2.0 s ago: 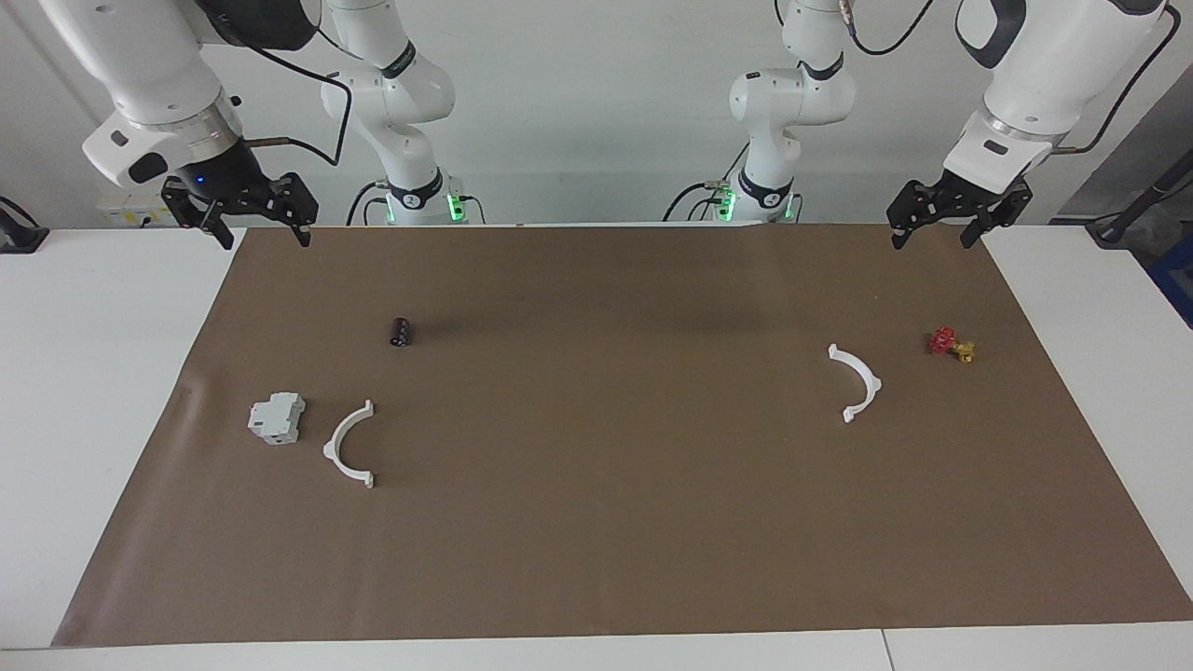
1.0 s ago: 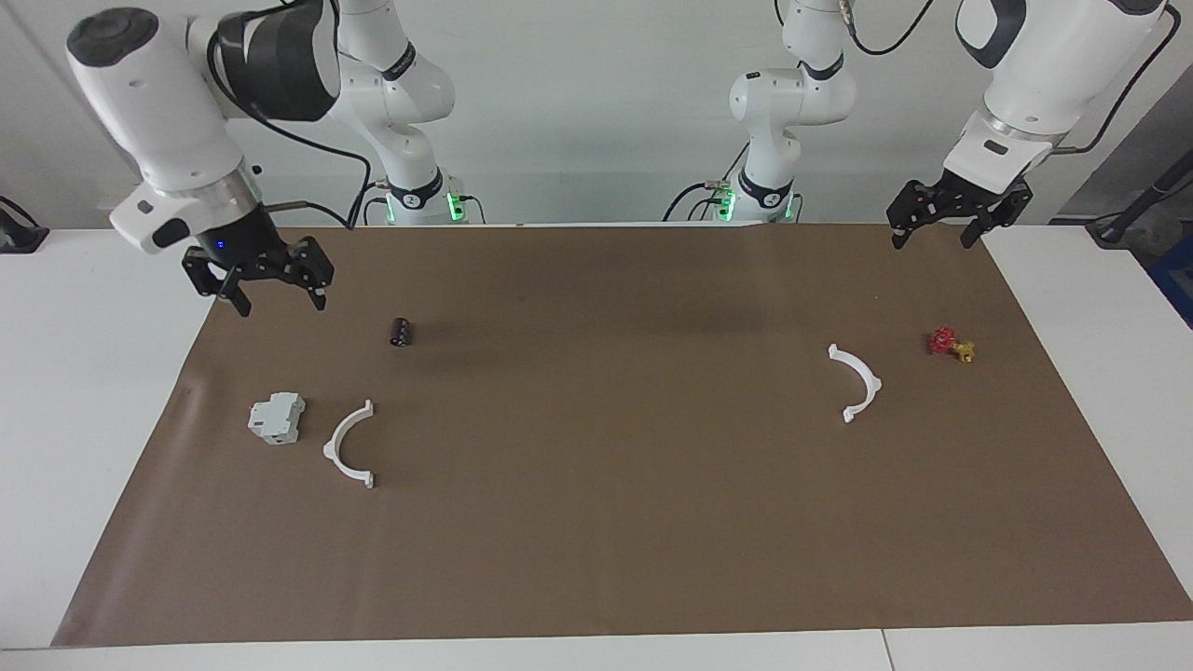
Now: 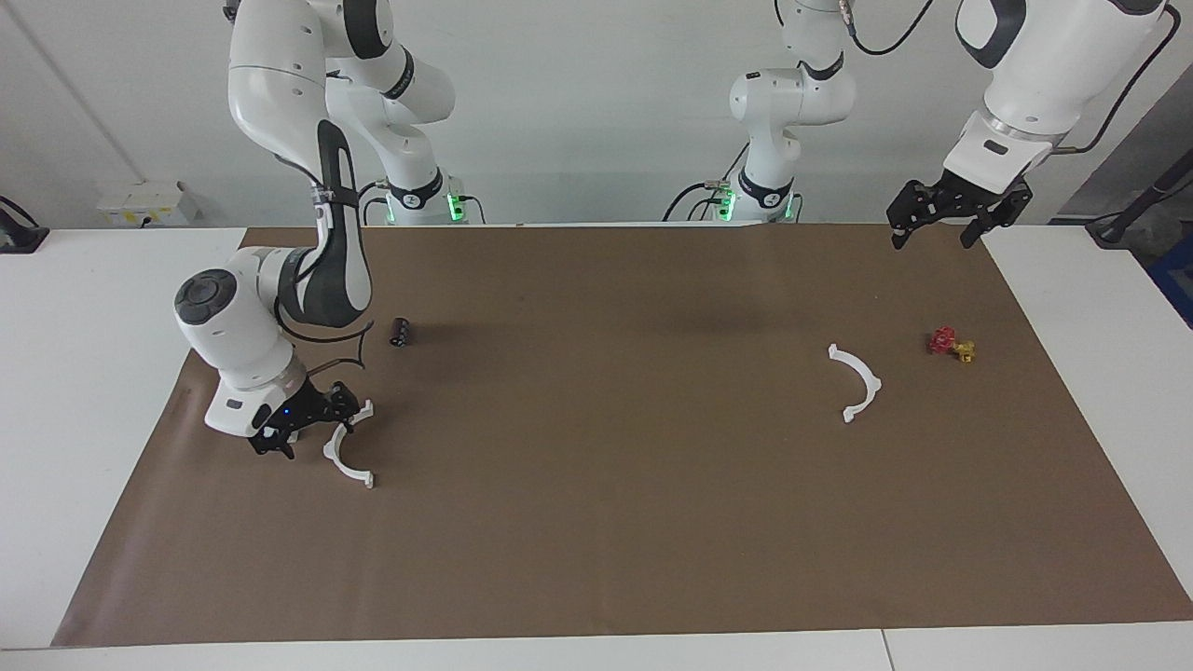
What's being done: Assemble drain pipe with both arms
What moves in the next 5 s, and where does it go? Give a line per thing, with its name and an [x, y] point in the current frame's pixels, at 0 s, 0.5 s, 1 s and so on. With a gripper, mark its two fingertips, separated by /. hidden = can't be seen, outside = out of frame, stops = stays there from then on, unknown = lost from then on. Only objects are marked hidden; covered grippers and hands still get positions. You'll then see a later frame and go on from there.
white half-ring pipe clamp: [347, 444] [346, 444] [348, 443] [387, 424] [537, 394] [620, 383] [636, 385] [619, 395] stops
robot's right gripper: [291, 454]/[346, 431] [304, 462]/[350, 443] [321, 462]/[334, 456] [362, 438]/[375, 434] [524, 393]/[536, 392] [604, 391]/[615, 389] [616, 394]/[626, 393] [594, 401]/[605, 400] [590, 402]/[601, 401] [581, 401]/[616, 398] [490, 389]/[550, 387]

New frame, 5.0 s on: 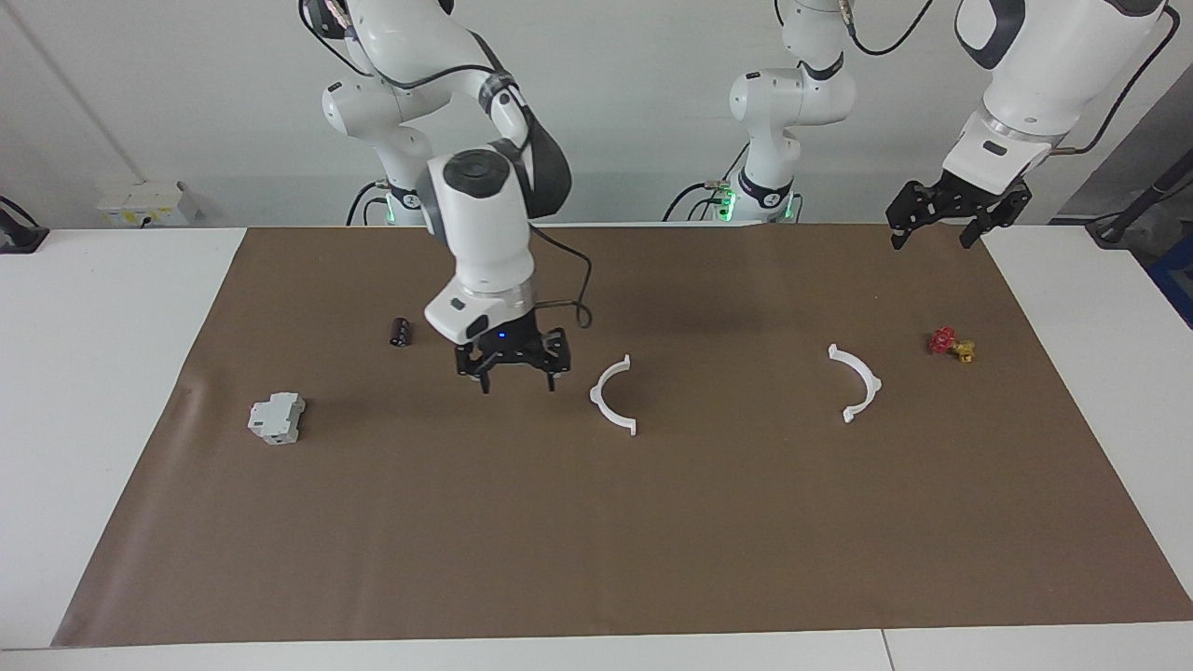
white half-ring pipe clamp: [858, 382] [858, 382] [858, 382] [858, 382] [858, 382] [858, 382] [858, 382] [858, 382] [858, 382] [848, 384] [794, 386]
robot's left gripper: [904, 241]/[968, 239] [892, 268]/[954, 266] [883, 286]/[940, 281] [878, 316]/[927, 303] [867, 353]/[908, 336] [861, 364]/[893, 342] [851, 376]/[879, 353] [848, 379]/[876, 356] [848, 379]/[874, 359] [854, 373]/[856, 372] [805, 373]/[807, 372]
robot's right gripper: [490, 389]/[550, 387] [345, 351]/[411, 351] [251, 289]/[318, 289] [229, 265]/[300, 266] [243, 259]/[312, 257] stops

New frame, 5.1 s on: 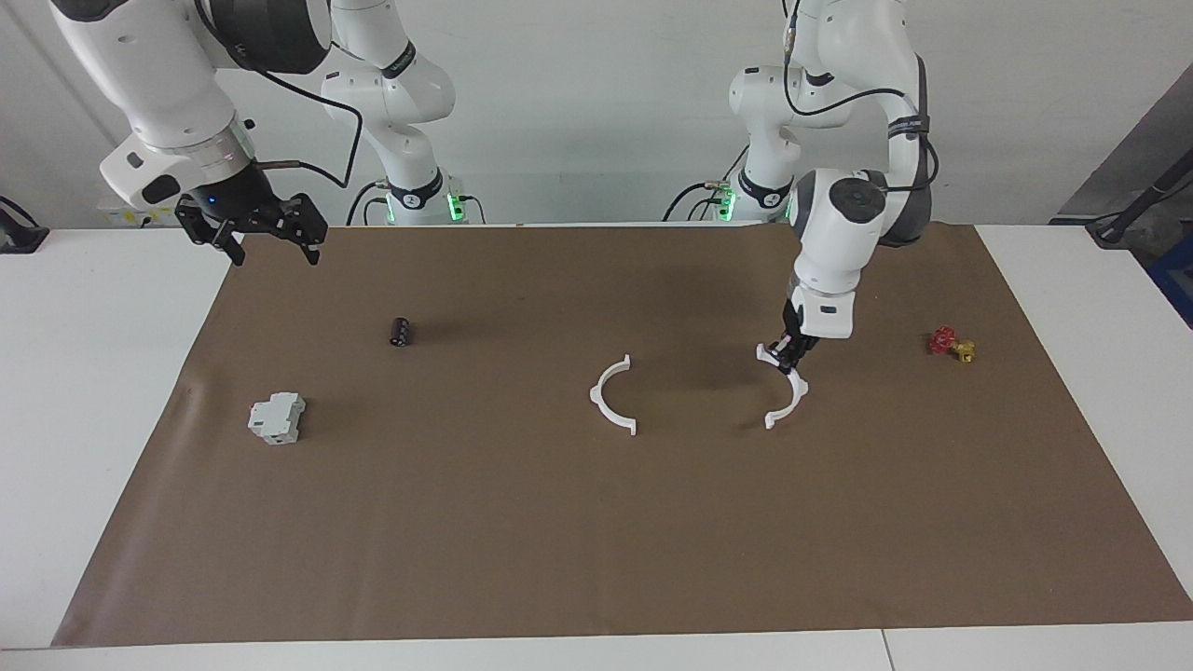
white half-ring pipe clamp: [785, 386] [692, 390] [678, 401] [665, 393] [662, 393] stops
robot's left gripper: [789, 372]/[792, 370] [693, 376]/[696, 375] [679, 388]/[682, 386] [667, 379]/[670, 378] [663, 378]/[665, 376] [663, 379]/[665, 377] [656, 377]/[659, 375] [654, 378]/[656, 376] [654, 382]/[656, 380] [654, 382]/[656, 380] [645, 390]/[668, 372]

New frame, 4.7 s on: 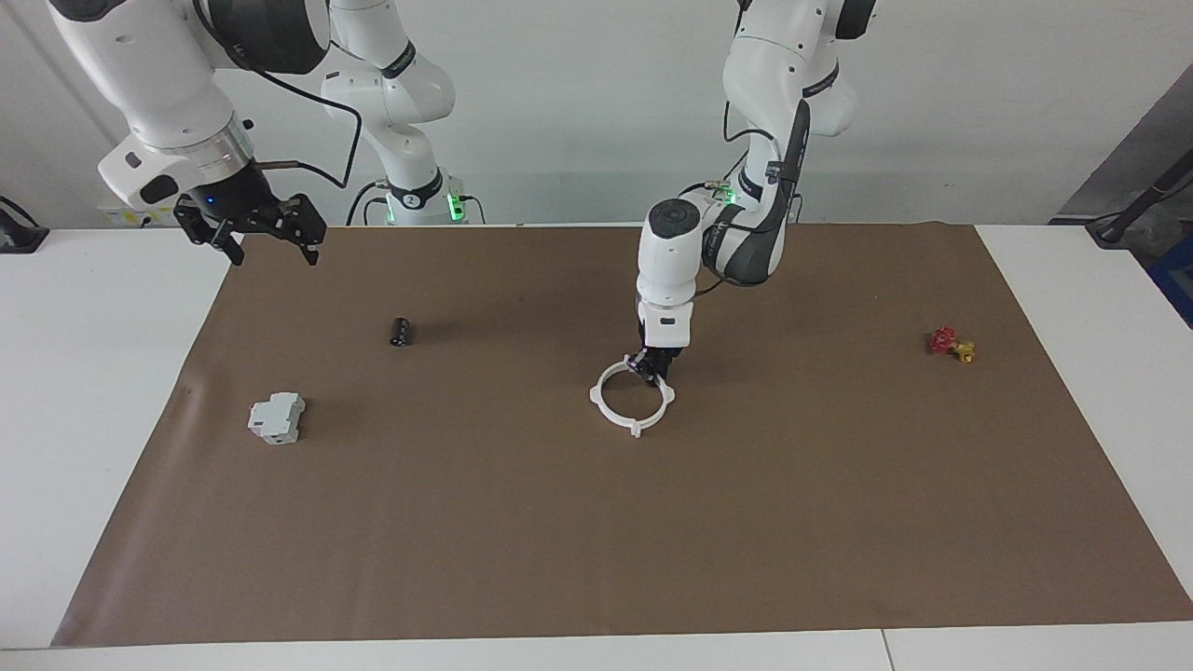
robot's left gripper: [652, 385]/[660, 379] [641, 392]/[673, 366] [651, 395]/[684, 368] [714, 370]/[751, 339] [857, 303]/[909, 282] [916, 287]/[975, 276] [924, 273]/[985, 264] [925, 248]/[990, 240] [924, 238]/[990, 233] [895, 271]/[959, 271] [923, 285]/[990, 283]

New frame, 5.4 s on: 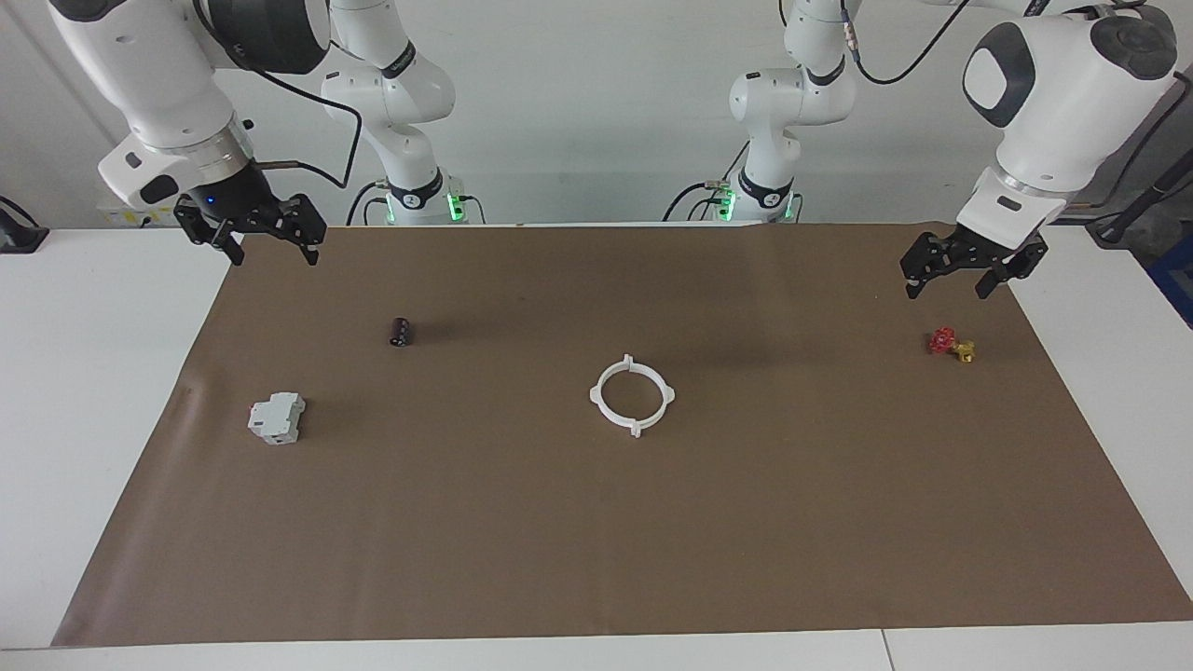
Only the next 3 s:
robot's left gripper: [920, 291]/[985, 289] [916, 289]/[978, 287] [882, 288]/[945, 287] stops

